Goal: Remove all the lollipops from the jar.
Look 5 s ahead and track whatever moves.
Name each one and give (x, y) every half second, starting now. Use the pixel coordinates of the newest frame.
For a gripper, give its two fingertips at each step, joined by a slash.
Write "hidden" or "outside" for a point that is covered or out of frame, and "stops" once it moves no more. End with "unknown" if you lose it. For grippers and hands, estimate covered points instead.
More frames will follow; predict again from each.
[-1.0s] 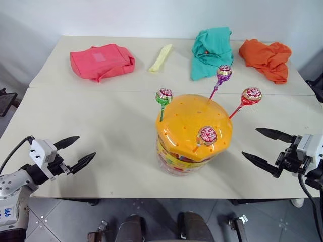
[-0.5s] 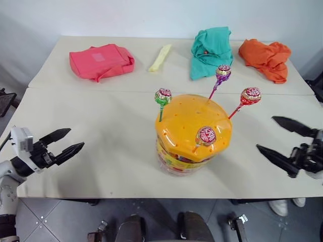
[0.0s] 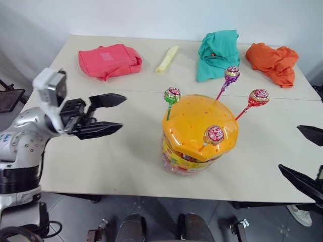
green lollipop: (172, 101) (173, 100) (150, 102) (77, 130) (69, 140) (74, 138) hidden (76, 137) (72, 139) (68, 141) (71, 139)
orange lollipop: (213, 137) (214, 136) (216, 136) (217, 139) (203, 135) (213, 135) (213, 133) (217, 128) (194, 89) (75, 107) (58, 139)
red lollipop: (255, 102) (256, 102) (257, 102) (258, 104) (245, 100) (255, 102) (254, 102) (257, 103) (253, 100) stops
purple lollipop: (230, 81) (231, 81) (232, 81) (233, 82) (220, 80) (231, 81) (229, 81) (233, 82) (228, 80) (223, 80) (225, 80)
left gripper: (127, 98)/(123, 125) (163, 100)/(161, 115) (157, 104)/(158, 108) (79, 130)/(82, 131) (71, 138)/(75, 141) (136, 105)/(131, 123) (203, 127)/(194, 147) (219, 130)/(215, 141) (201, 96)/(199, 101) (77, 108)/(80, 110) (57, 138)/(61, 140)
right gripper: (296, 127)/(279, 165) (296, 137)/(279, 175) (284, 142)/(269, 182) (255, 141)/(247, 187) (259, 146)/(251, 188) (282, 139)/(267, 181) (294, 148)/(271, 192) (293, 142)/(267, 183) (283, 133)/(259, 175) (246, 124)/(235, 171) (239, 133)/(234, 176)

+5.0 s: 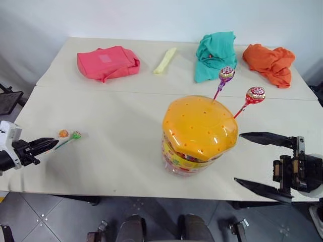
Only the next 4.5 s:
red lollipop: (252, 99) (250, 99) (249, 99) (250, 98) (307, 124) (280, 160) (267, 161) (265, 161) (270, 165) (263, 160)
purple lollipop: (225, 80) (223, 80) (222, 79) (222, 79) (226, 80) (220, 79) (220, 79) (222, 81) (297, 73) (298, 157)
left gripper: (55, 139)/(59, 141) (83, 125)/(85, 137) (110, 111)/(111, 134) (119, 109)/(119, 134) (134, 124)/(130, 150) (141, 128)/(136, 156) (122, 106)/(123, 127) (119, 104)/(122, 125) (140, 128)/(137, 156) (141, 130)/(139, 155)
right gripper: (239, 135)/(234, 178) (239, 117)/(232, 152) (239, 99)/(230, 125) (231, 102)/(229, 105) (298, 126)/(296, 128) (287, 158)/(280, 162) (238, 99)/(232, 111) (203, 85)/(201, 90) (277, 76)/(275, 80) (291, 157)/(288, 159)

